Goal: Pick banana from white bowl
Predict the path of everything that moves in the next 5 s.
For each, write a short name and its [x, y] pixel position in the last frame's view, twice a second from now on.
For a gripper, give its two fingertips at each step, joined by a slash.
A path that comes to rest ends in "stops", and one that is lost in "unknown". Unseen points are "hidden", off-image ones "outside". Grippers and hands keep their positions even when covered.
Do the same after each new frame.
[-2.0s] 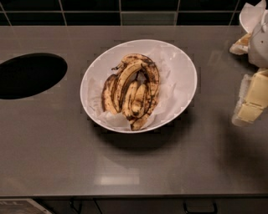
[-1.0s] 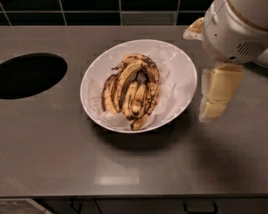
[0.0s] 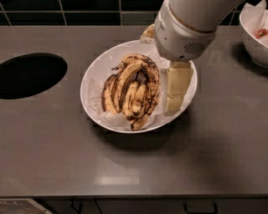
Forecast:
brown-spotted banana: [139, 99] [139, 99] [139, 99] [139, 99] [139, 99] [138, 99] [134, 99] stops
robot gripper: [141, 41]/[167, 115] [137, 48]/[163, 116] [135, 54]/[161, 119] [132, 61]/[158, 121] [129, 70]/[149, 118] [132, 86]/[143, 113] [133, 94]/[135, 99] [132, 95]/[134, 100] [130, 93]/[135, 103] [129, 90]/[136, 107] [128, 90]/[136, 110]

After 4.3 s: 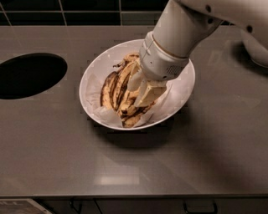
brown-spotted banana: [134, 100] [134, 100] [134, 100] [134, 100] [134, 100] [134, 100] [134, 100] [134, 100] [134, 101] [132, 98] [130, 96]
robot gripper: [129, 89]/[136, 106] [128, 90]/[136, 109] [127, 90]/[136, 112] [126, 90]/[136, 115] [124, 92]/[134, 116] [123, 94]/[133, 117] [122, 95]/[133, 120] [122, 97]/[133, 121] [123, 99]/[132, 121] [122, 97]/[130, 117] [121, 96]/[128, 114]

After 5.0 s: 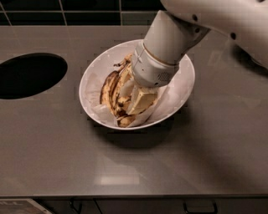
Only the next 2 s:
brown-spotted banana: [130, 96] [125, 88] [121, 81] [117, 73] [111, 65]
robot gripper: [121, 96]/[128, 114] [116, 88]/[122, 106] [112, 80]/[119, 100] [107, 72]/[114, 94] [99, 64]/[108, 87]

